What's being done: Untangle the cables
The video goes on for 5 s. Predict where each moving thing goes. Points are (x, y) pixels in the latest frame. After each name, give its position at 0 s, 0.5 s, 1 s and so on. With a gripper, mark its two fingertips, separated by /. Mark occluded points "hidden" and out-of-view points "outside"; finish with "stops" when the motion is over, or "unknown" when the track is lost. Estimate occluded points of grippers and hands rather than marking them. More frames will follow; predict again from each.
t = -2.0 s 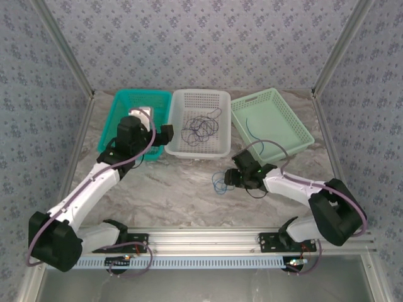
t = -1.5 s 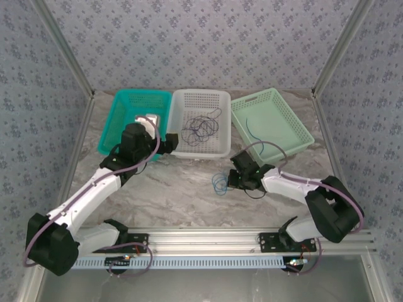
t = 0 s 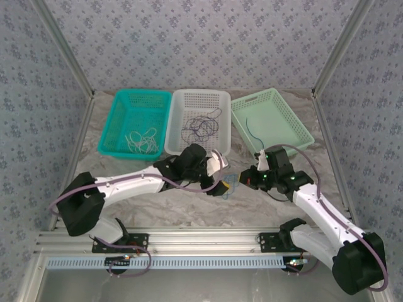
short blue cable: (230, 182) (230, 184) (230, 185) (229, 185) (228, 183) (227, 181) (230, 176) (236, 171) (241, 159) (245, 147) (258, 136)
long blue cable: (229, 188) (228, 189) (227, 191) (226, 191) (226, 189) (225, 187) (227, 183) (232, 179) (234, 179) (235, 179) (241, 172)
robot's left gripper: (221, 171)/(229, 186) (230, 177)/(235, 191) (237, 184)/(238, 188) (238, 185)/(238, 186) (237, 170)/(237, 171) (237, 167)/(237, 168) (240, 160)/(240, 160) (238, 153)/(239, 155) (218, 146)/(228, 161) (235, 154)/(244, 171) (250, 156)/(253, 161)
robot's right gripper: (238, 179)/(239, 180) (239, 179)/(239, 179) (239, 178)/(240, 179) (237, 175)/(247, 181) (251, 171)/(265, 172) (238, 171)/(255, 164) (231, 162)/(245, 155) (238, 154)/(238, 154) (243, 139)/(244, 139) (238, 143)/(239, 143) (250, 139)/(251, 139)

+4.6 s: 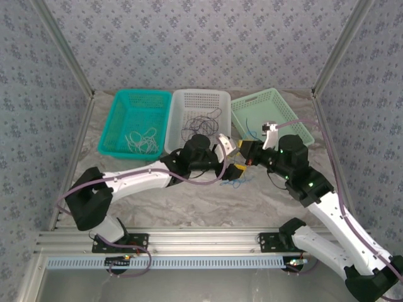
short blue cable: (246, 145) (261, 133) (269, 125) (268, 128) (265, 130) (260, 131) stops
long blue cable: (236, 179) (241, 171) (240, 176) (239, 184) (239, 184) (238, 184) (238, 185) (237, 185) (236, 180) (236, 175) (237, 174)
robot's left gripper: (239, 155)/(245, 168) (250, 157)/(253, 163) (230, 180)/(233, 184) (227, 173)/(232, 180) (221, 169)/(228, 178) (218, 166)/(226, 176) (214, 164)/(223, 175) (213, 165)/(222, 176) (214, 159)/(224, 170) (217, 153)/(228, 164) (216, 158)/(227, 168)
robot's right gripper: (239, 142)/(239, 142) (252, 140)/(252, 140) (262, 120)/(262, 120) (267, 116)/(268, 116) (272, 114)/(274, 115) (260, 117)/(276, 119) (239, 174)/(252, 177) (241, 178)/(243, 178) (244, 167)/(244, 167) stops

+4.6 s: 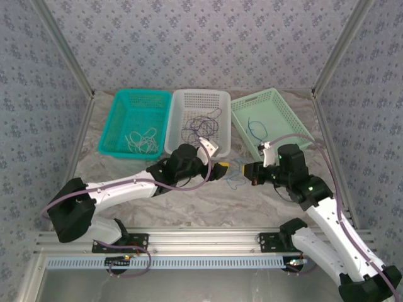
long blue cable: (236, 174) (237, 174) (237, 174) (236, 176) (233, 173) (246, 153) (264, 129) (264, 129) (259, 133) stops
robot's left gripper: (216, 153)/(227, 164) (217, 160)/(227, 170) (224, 168)/(228, 172) (214, 143)/(214, 143) (213, 116)/(213, 116) (205, 104)/(218, 110) (192, 116)/(212, 123) (186, 126)/(206, 133) (171, 131)/(192, 134) (133, 131)/(157, 131) (132, 132)/(153, 136)
robot's right gripper: (242, 168)/(242, 168) (243, 167)/(244, 167) (243, 166)/(244, 166) (242, 176)/(242, 176) (242, 184)/(242, 184) (251, 161)/(252, 161) (276, 114)/(276, 114) (278, 112)/(280, 113) (272, 120)/(294, 124) (271, 140)/(294, 142) (269, 142)/(291, 142)

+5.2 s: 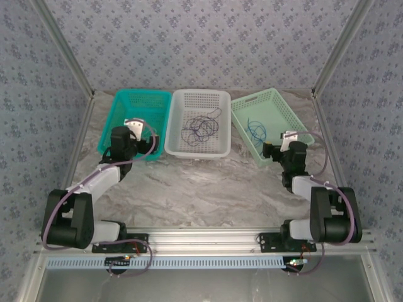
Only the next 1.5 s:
robot's left gripper: (133, 131)/(155, 136) (129, 137)/(150, 141) (125, 136)/(146, 139) (121, 136)/(142, 137)

